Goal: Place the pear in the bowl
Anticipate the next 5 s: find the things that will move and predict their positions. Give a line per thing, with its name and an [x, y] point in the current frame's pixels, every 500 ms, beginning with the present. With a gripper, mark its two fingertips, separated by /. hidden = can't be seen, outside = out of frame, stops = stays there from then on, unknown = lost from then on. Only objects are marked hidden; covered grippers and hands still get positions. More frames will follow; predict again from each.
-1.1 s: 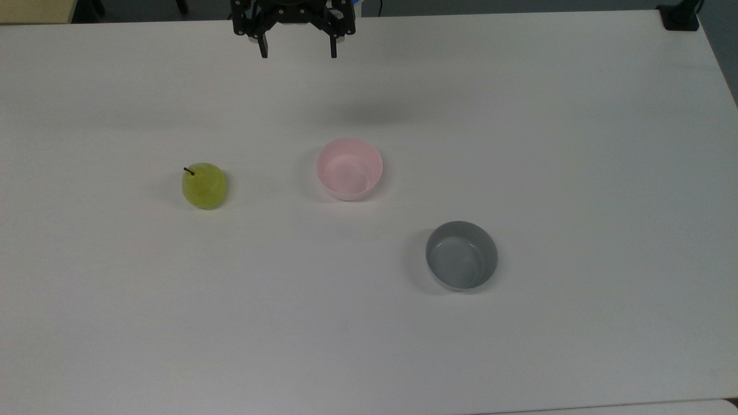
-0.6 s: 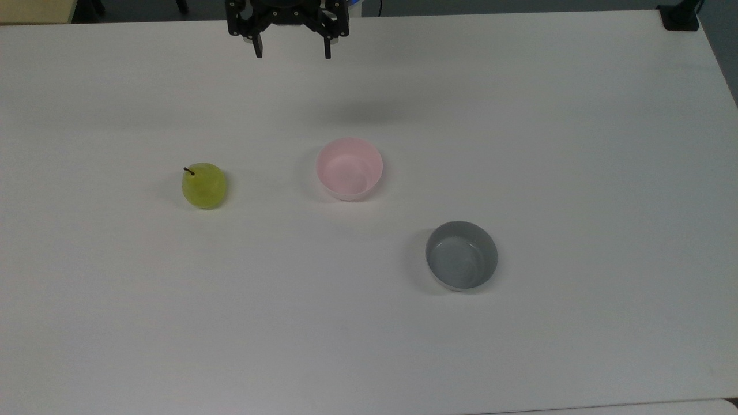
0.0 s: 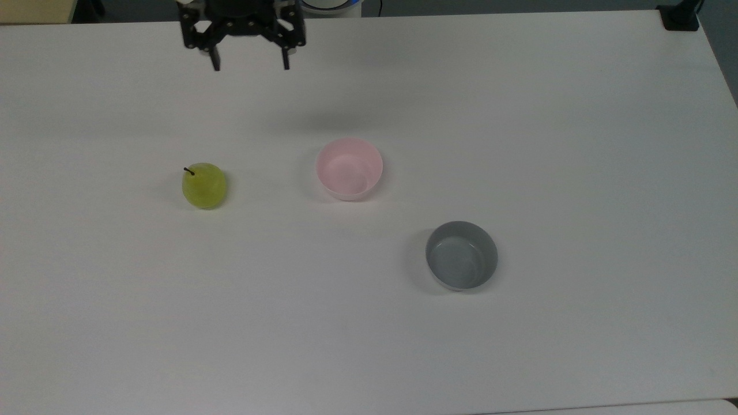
green pear: [205, 186] [205, 186] [204, 186] [202, 187] [199, 188] [184, 166] [248, 142] [323, 138] [345, 146] [347, 161] [347, 163]
gripper: [218, 68]/[281, 66] [173, 124]/[232, 116] [160, 174]/[214, 167] [172, 179]/[221, 171] [180, 181]/[218, 174] [164, 160]/[205, 155] [221, 133]/[263, 127] [309, 130]/[348, 123] [324, 142]/[361, 134] [322, 153]/[368, 144] [314, 149]/[365, 141]

